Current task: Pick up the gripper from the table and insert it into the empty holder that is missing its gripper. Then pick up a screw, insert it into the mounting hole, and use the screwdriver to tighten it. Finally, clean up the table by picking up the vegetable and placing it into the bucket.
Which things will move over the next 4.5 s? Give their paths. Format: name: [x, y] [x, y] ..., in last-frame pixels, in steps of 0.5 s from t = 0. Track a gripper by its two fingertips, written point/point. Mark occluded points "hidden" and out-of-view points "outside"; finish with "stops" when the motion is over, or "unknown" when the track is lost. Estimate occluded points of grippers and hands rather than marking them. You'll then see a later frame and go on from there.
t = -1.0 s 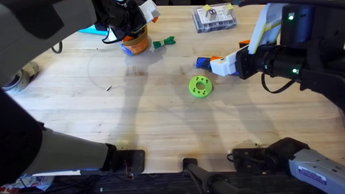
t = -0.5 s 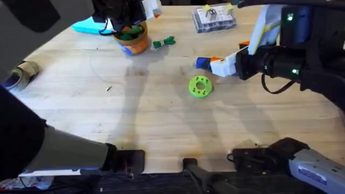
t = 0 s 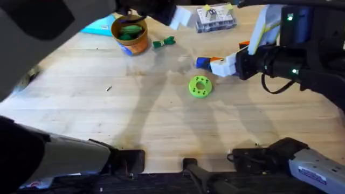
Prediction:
green toy leafy vegetable: [164, 42] [164, 42] [164, 42] [164, 42] [164, 42] [164, 42] [164, 42] [160, 37] [140, 16] [135, 30]
left gripper: [183, 23]/[155, 10] [177, 41]/[155, 25] [175, 48]/[155, 33] [173, 50]/[156, 36] [168, 45]/[161, 39] [171, 46]/[156, 36] [171, 52]/[155, 39] [162, 39]/[157, 35] [144, 14]/[137, 11] [140, 26]/[127, 23]

